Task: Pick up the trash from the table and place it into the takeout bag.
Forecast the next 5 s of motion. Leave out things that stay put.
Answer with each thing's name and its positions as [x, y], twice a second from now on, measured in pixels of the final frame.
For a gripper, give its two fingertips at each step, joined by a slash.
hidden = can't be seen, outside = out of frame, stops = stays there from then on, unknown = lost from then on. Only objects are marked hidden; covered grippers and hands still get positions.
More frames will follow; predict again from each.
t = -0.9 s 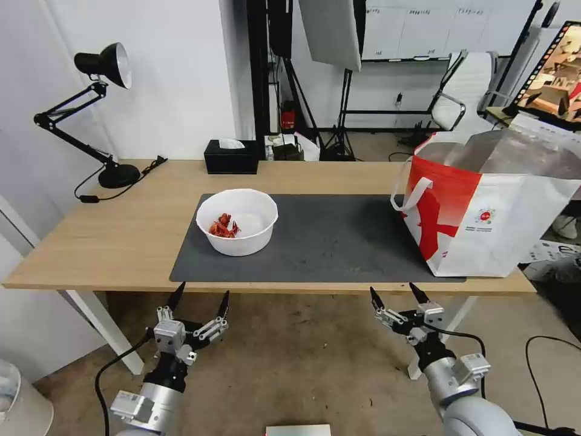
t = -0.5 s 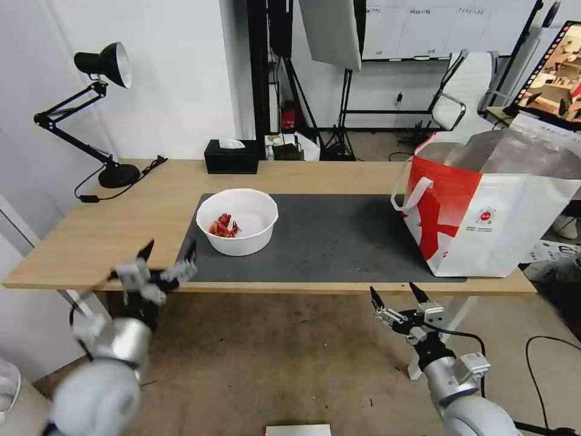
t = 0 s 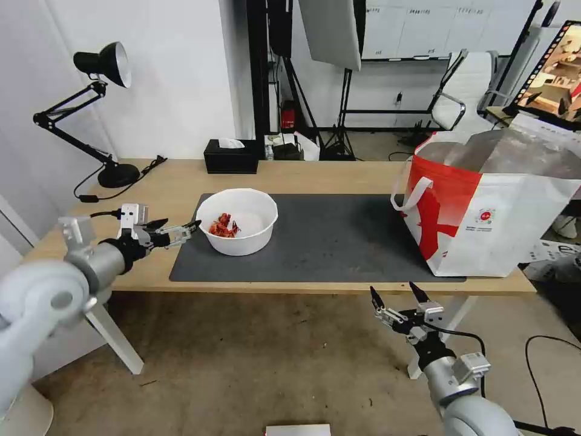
white plastic bowl with red food scraps: [237, 222] [237, 222] [237, 222] [237, 222] [242, 223] [251, 201] [274, 169] [341, 142] [432, 116] [452, 118] [454, 102]
robot's left gripper: [164, 220]/[198, 221] [179, 220]/[209, 216] [192, 219]/[222, 212] [204, 219]/[224, 214] [213, 217]/[218, 216] [215, 201]/[215, 201] [234, 155]/[234, 155] [313, 96]/[313, 96] [404, 81]/[404, 81] [404, 100]/[404, 100] [417, 68]/[417, 68]

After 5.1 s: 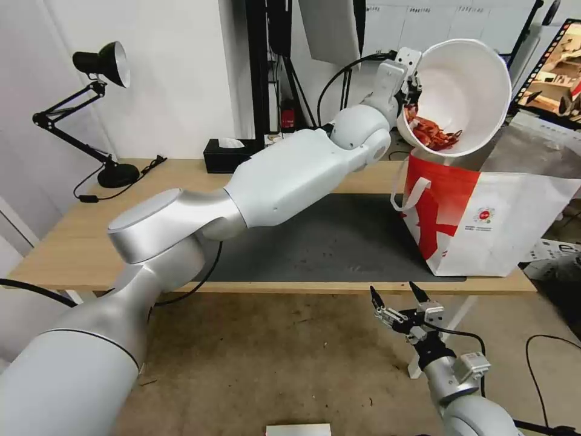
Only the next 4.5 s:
white plastic bowl with red food scraps: [455, 98] [453, 118] [470, 138] hidden hidden hidden hidden hidden hidden hidden
robot's left gripper: [414, 69]/[414, 69] [419, 88]/[419, 89] [445, 104]/[448, 106] [441, 122]/[464, 134] [419, 114]/[464, 132] [312, 150]/[351, 166] [224, 192]/[264, 203] [173, 249]/[216, 252] [170, 280]/[214, 280] [176, 283]/[219, 284]

